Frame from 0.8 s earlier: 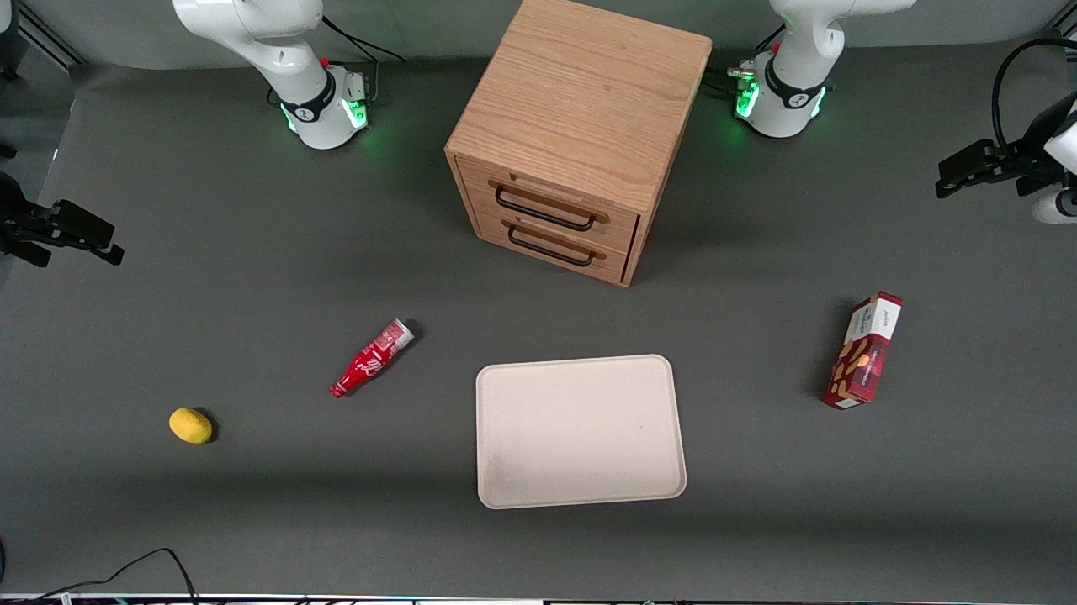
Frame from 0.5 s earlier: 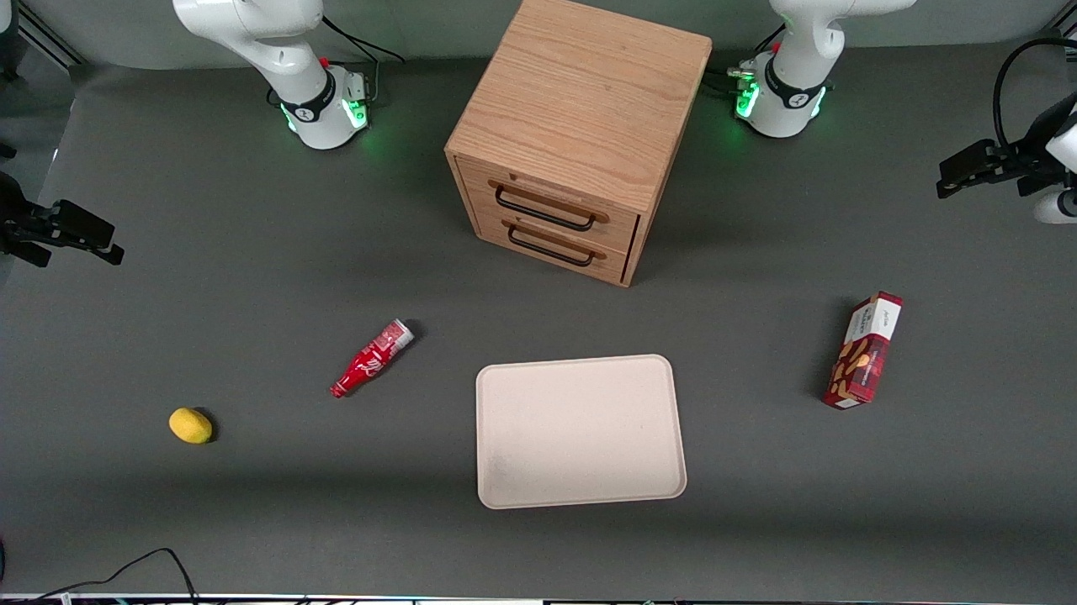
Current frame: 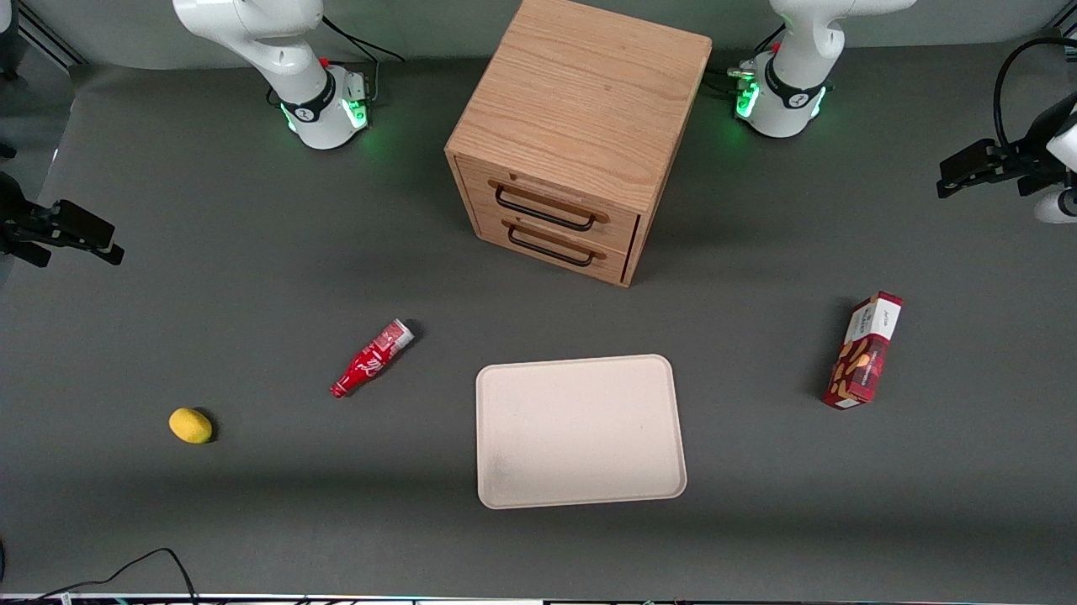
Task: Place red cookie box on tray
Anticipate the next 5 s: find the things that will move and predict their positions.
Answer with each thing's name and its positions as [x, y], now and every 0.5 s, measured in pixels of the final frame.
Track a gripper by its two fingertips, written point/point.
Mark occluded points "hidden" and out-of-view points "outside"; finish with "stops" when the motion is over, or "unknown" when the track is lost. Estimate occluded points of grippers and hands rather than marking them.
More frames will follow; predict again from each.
red cookie box: [862, 351] [862, 351] [862, 351] [862, 351] [862, 351] [862, 351] [860, 350] [870, 348] [847, 317] [825, 285] [781, 307]
gripper: [941, 192]/[1016, 190] [941, 190]/[1017, 188] [950, 196]/[1026, 199] [921, 277]/[978, 295] [872, 314]/[920, 334] [850, 334]/[895, 353] [854, 341]/[869, 347] [865, 341]/[875, 345] [938, 299]/[951, 304] [866, 258]/[882, 260] [726, 312]/[739, 311]

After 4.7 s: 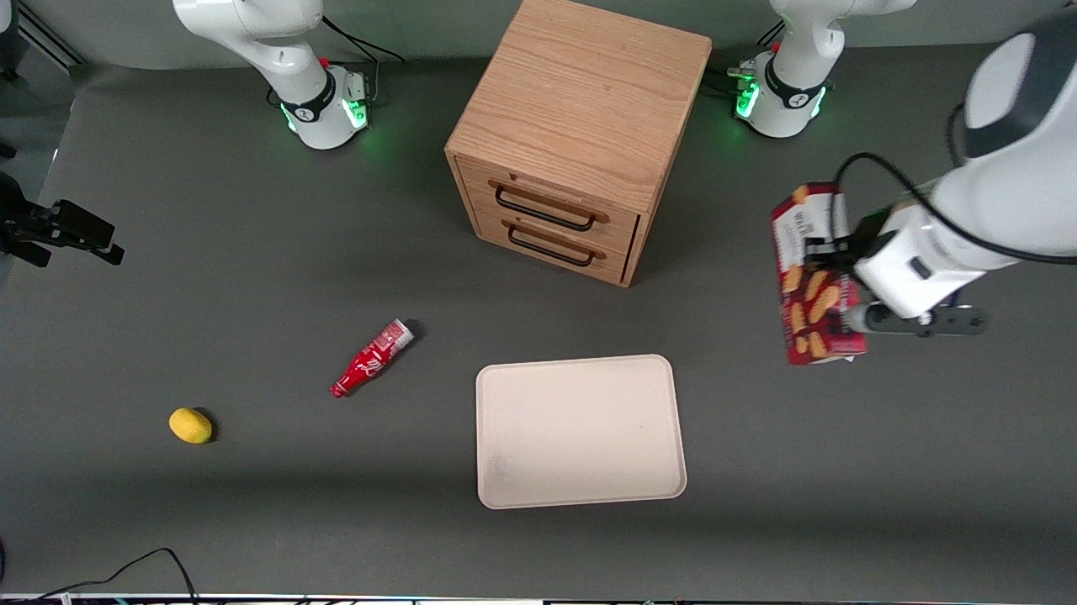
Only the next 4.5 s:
red cookie box: [816, 274] [760, 327] [705, 380] [667, 415] [665, 415] stops
gripper: [806, 267]/[821, 268] [705, 339]/[718, 338] [672, 393]/[684, 392] [655, 409]/[666, 408] [657, 409]/[668, 408] [649, 407]/[666, 406] [641, 408]/[689, 403] [679, 377]/[734, 364] [873, 257]/[946, 252] [946, 190]/[1019, 191]

